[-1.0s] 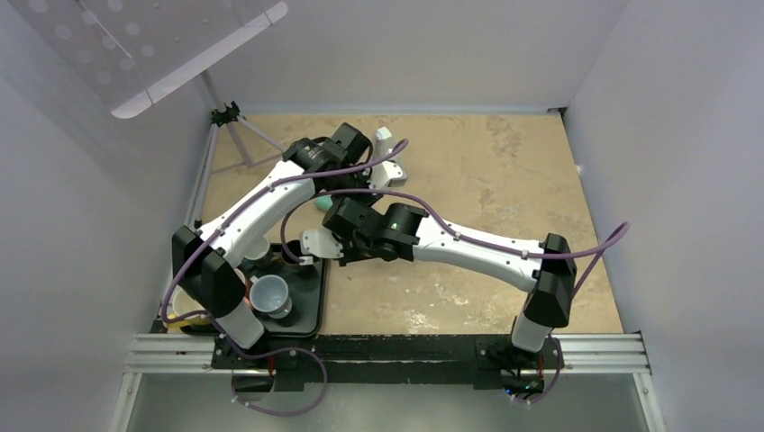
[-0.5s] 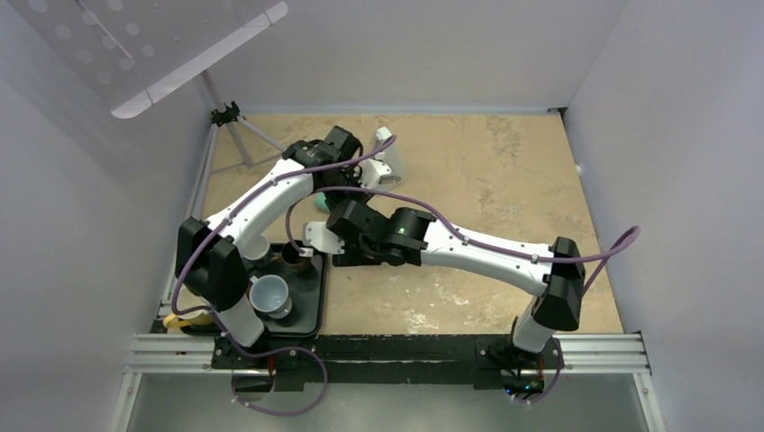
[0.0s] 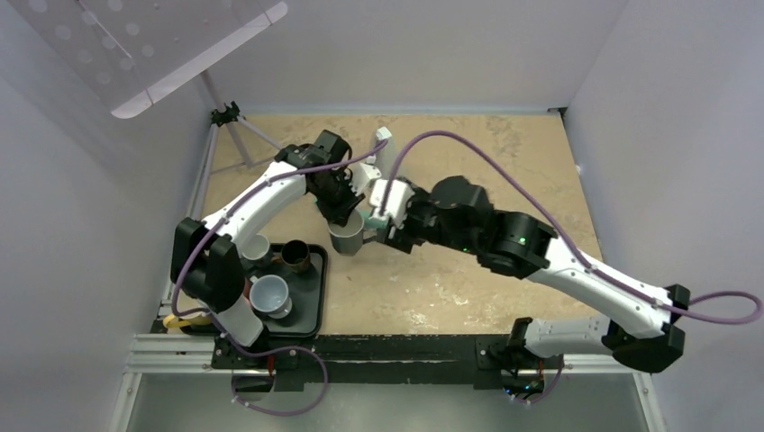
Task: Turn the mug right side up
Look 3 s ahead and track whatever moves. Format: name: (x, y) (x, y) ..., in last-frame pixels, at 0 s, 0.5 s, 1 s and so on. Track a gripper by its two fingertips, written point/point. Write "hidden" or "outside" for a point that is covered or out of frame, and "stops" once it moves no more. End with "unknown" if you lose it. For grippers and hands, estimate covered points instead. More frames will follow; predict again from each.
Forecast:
grey mug with cream interior: (349, 234) (319, 273) (308, 285) stops
robot's left gripper: (344, 222)/(346, 226) (312, 270)/(312, 274) (312, 270)/(311, 275) (314, 255)/(313, 275) (286, 203)/(310, 229) (233, 211)/(269, 209) (233, 219)/(269, 217)
robot's right gripper: (378, 226)/(388, 197) (391, 216)/(404, 190) (389, 215)/(403, 188) (393, 206)/(408, 182) (467, 170)/(490, 166) (512, 176)/(545, 188) (524, 177)/(554, 191)

